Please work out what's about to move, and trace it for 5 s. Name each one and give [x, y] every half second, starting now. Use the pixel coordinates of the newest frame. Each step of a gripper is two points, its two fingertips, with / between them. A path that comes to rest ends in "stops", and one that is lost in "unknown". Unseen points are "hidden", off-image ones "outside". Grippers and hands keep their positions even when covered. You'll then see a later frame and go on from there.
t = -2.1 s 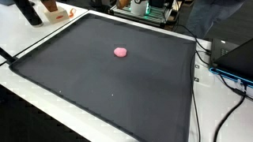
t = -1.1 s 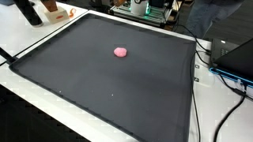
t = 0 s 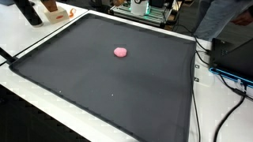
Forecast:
wooden roller with handle: [119, 1] [119, 1] [119, 1] [120, 2] [121, 10] [117, 21] [114, 29] [110, 33] [106, 34] [105, 34] [103, 34]
gripper: outside outside outside outside outside [109, 3]/[116, 4] [105, 13]/[111, 13] [100, 18]/[106, 18] [95, 19]/[101, 19] [93, 20]/[99, 19] [91, 19]/[98, 19]

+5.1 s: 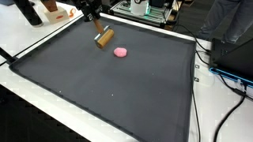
wooden roller with handle: [102, 34] [114, 34] [126, 35] [135, 37] [136, 37] [137, 39] [137, 41] [135, 41] [133, 39] [130, 37] [126, 35]
gripper: [91, 19]/[98, 19] [102, 17]/[112, 18] [121, 16]/[132, 18] [134, 19]/[144, 23] [138, 20]/[147, 26] [140, 22]/[149, 28] [140, 25]/[148, 31] [138, 26]/[146, 30] [135, 24]/[143, 28] [131, 21]/[140, 24] [125, 17]/[135, 21]

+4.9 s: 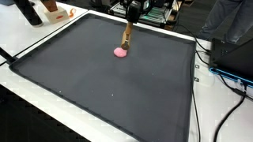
wooden roller with handle: [127, 35] [121, 31] [113, 23] [111, 20] [113, 22] [116, 32] [115, 39] [114, 43] [115, 44] [116, 44] [117, 45]
gripper: [126, 18]/[136, 21] [116, 11]/[127, 15] [106, 0]/[117, 4] outside outside/[115, 2] [107, 16]/[117, 17] [106, 24]/[115, 25] [106, 29]/[115, 30] [106, 30]/[115, 31] [107, 30]/[116, 31] [108, 31]/[118, 32]

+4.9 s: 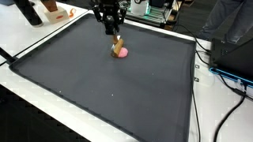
pink dough: [122, 52] [123, 52] [123, 53] [125, 53] [126, 54] [128, 55] [130, 55] [133, 55] [136, 53] stops
wooden roller with handle: [117, 45] [118, 45] [119, 45] [121, 46] [124, 46] [127, 47] [130, 47] [133, 48] [137, 49] stops
gripper: [108, 30]/[117, 31] [110, 31]/[119, 32] [111, 31]/[120, 32] [113, 32]/[122, 33] [116, 32]/[125, 33] [119, 33]/[128, 33] [122, 34]/[131, 34] [124, 35]/[133, 35] [129, 36]/[138, 35] stops

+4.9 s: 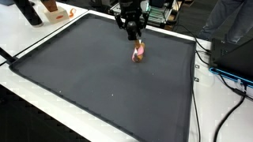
pink dough: [138, 53] [136, 54] [132, 55] [126, 53] [121, 51] [124, 53] [126, 54] [126, 52] [124, 46] [126, 47] [127, 49]
wooden roller with handle: [138, 49] [137, 49] [134, 49] [126, 47] [119, 46] [123, 47] [126, 47] [125, 45] [123, 41] [126, 41] [129, 43]
gripper: [130, 36]/[139, 36] [130, 35]/[139, 36] [126, 35]/[136, 36] [113, 32]/[122, 34] [107, 30]/[115, 33] [115, 33]/[124, 34] [118, 33]/[127, 33] [117, 31]/[127, 32] [115, 27]/[124, 28] [118, 27]/[127, 28] [121, 30]/[130, 31]

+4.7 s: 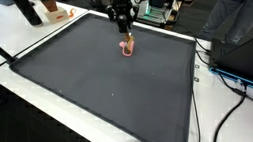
pink dough: [127, 48] [127, 50] [127, 52] [128, 53] [128, 53] stops
wooden roller with handle: [128, 41] [130, 44] [131, 46] [132, 48] [132, 50] [132, 52] [131, 59] [125, 53] [118, 39] [112, 31] [108, 27]
gripper: [121, 29]/[129, 29] [122, 32]/[131, 32] [123, 34]/[133, 34] [124, 36]/[134, 36] [125, 38]/[135, 38] [125, 40]/[135, 40] [124, 44]/[135, 44] [120, 46]/[132, 46] [111, 24]/[122, 25] [96, 9]/[106, 8] [93, 14]/[101, 11]

